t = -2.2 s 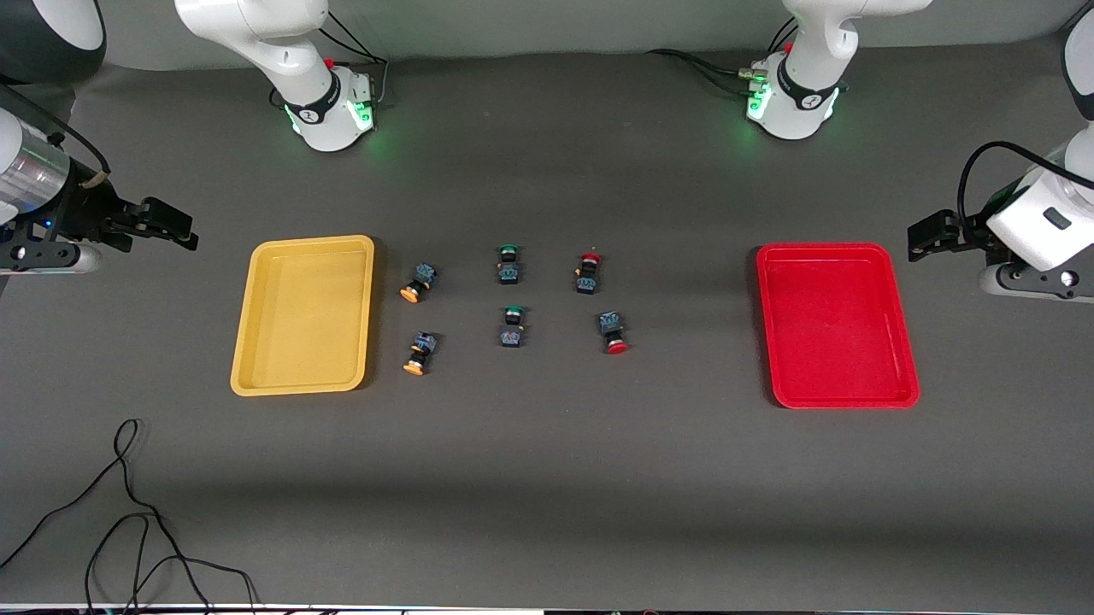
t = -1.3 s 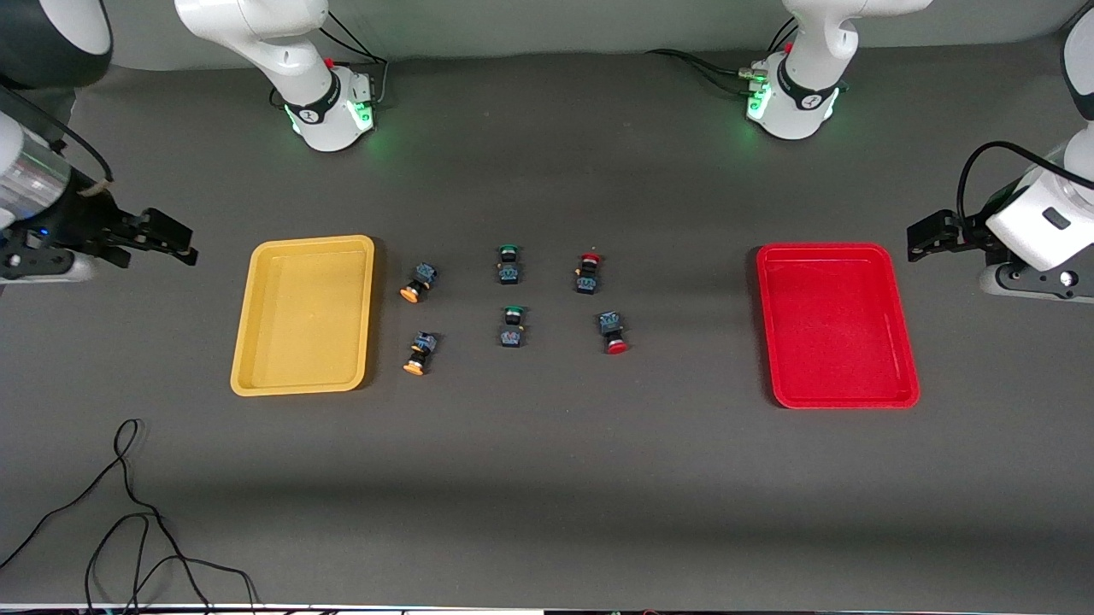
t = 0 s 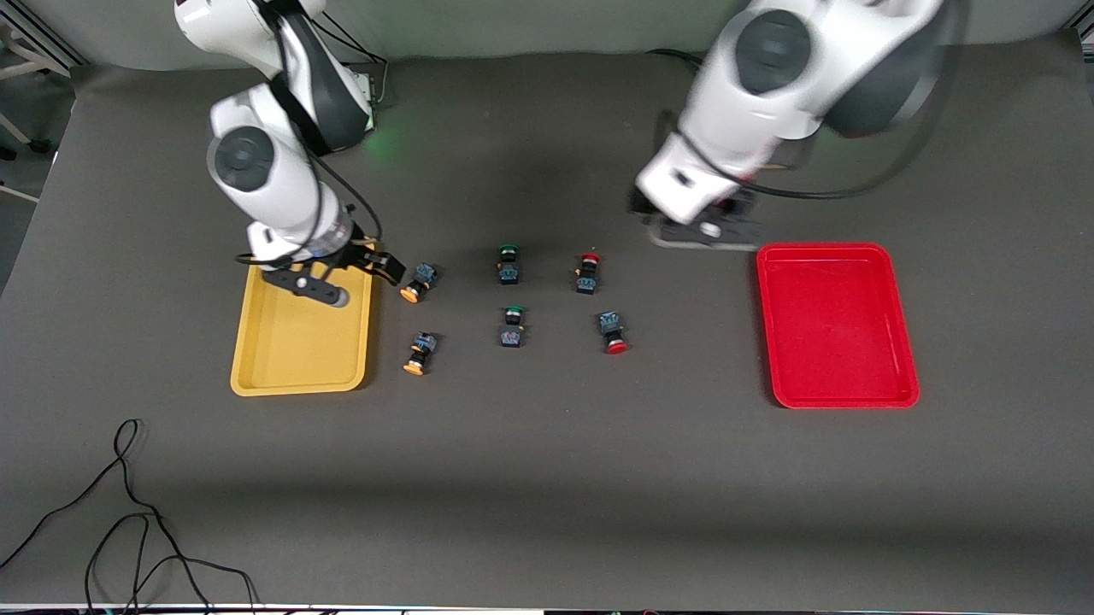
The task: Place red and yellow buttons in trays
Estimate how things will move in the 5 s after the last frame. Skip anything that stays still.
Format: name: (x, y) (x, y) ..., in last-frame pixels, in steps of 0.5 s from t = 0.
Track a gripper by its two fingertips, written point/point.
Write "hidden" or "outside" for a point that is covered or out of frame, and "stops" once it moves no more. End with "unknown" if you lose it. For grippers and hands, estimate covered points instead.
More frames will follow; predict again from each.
yellow push button: (419, 282) (419, 282) (419, 282) (419, 283) (419, 284) (418, 286) (373, 282) (300, 280) (307, 282) (320, 282) (320, 282)
red push button: (586, 273) (586, 273) (586, 273) hidden hidden hidden hidden (816, 320) (810, 340) stops
robot's left gripper: (650, 220)/(711, 222) (563, 198)/(619, 197) (563, 249)/(610, 249) (565, 273)/(608, 273) (570, 280)/(602, 280) (582, 282)/(601, 281) (650, 293)/(673, 288) (817, 324)/(839, 318) (802, 344)/(822, 341) (804, 340)/(846, 333) (828, 315)/(885, 309)
robot's right gripper: (347, 266)/(393, 281) (392, 275)/(431, 293) (397, 280)/(433, 297) (400, 277)/(437, 293) (407, 282)/(434, 294) (413, 285)/(429, 292) (363, 281)/(379, 291) (280, 281)/(292, 294) (298, 283)/(310, 294) (304, 280)/(323, 297) (292, 300)/(323, 324)

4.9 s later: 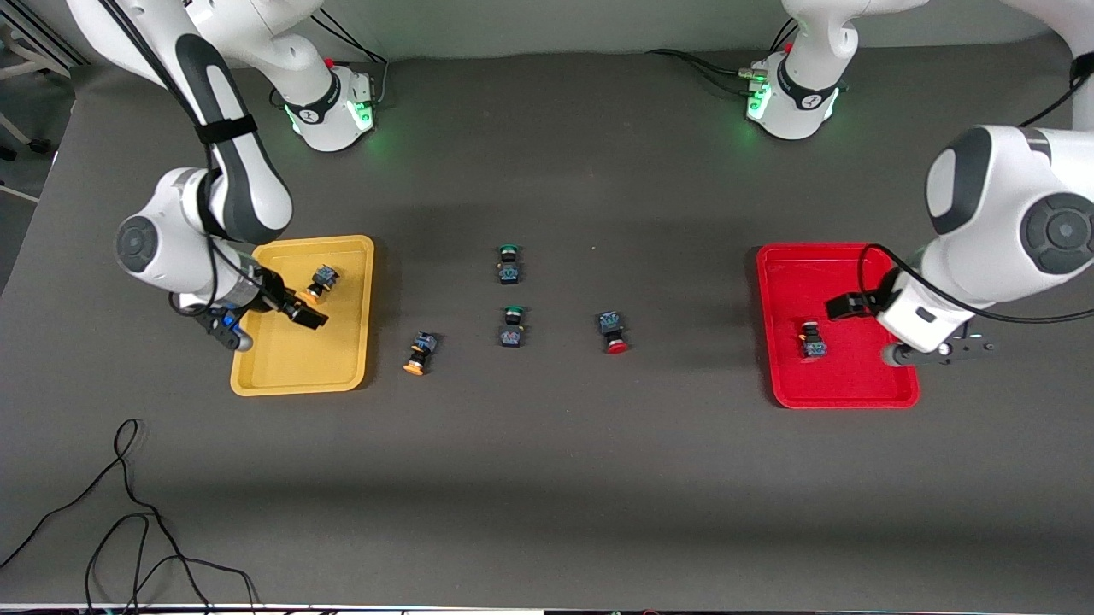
yellow push button: (419, 354) (419, 354) (419, 354) (419, 354) (416, 356) (378, 352) (301, 340) (291, 332) (298, 336) (309, 342) (313, 345)
red push button: (612, 331) (612, 331) hidden hidden hidden hidden (831, 309) (861, 321) (864, 326) stops
robot's left gripper: (836, 316)/(892, 309) (683, 308)/(737, 305) (589, 317)/(637, 308) (589, 333)/(632, 325) (597, 333)/(619, 329) (623, 341)/(644, 334) (794, 315)/(819, 310) (861, 324)/(883, 323) (860, 328)/(881, 328) (871, 330)/(921, 328) (938, 283)/(1001, 284)
robot's right gripper: (293, 295)/(323, 319) (340, 325)/(376, 348) (385, 344)/(422, 366) (403, 345)/(438, 363) (413, 353)/(426, 360) (380, 355)/(392, 363) (291, 342)/(304, 350) (287, 335)/(299, 343) (298, 336)/(310, 343) (303, 342)/(315, 349) (288, 339)/(321, 358)

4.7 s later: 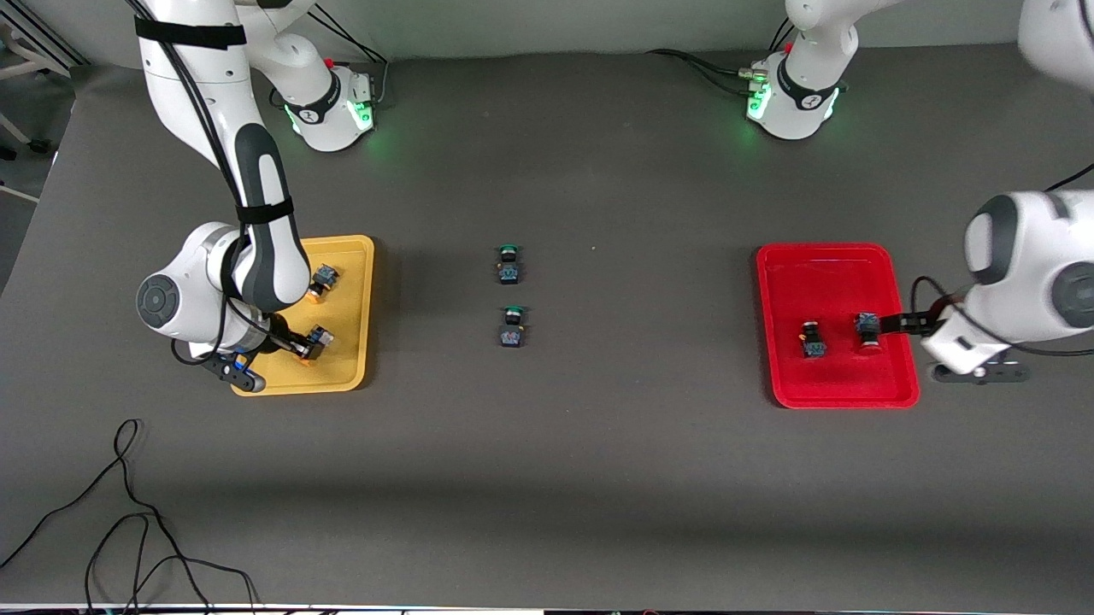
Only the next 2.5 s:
robot's left gripper: (889, 327)/(944, 326) (962, 253)/(1029, 255) (942, 227)/(1014, 231) (915, 228)/(987, 234) stops
robot's right gripper: (299, 340)/(318, 351) (280, 341)/(313, 360) (192, 316)/(235, 329) (123, 262)/(180, 263) (122, 240)/(185, 238) (120, 248)/(182, 246)

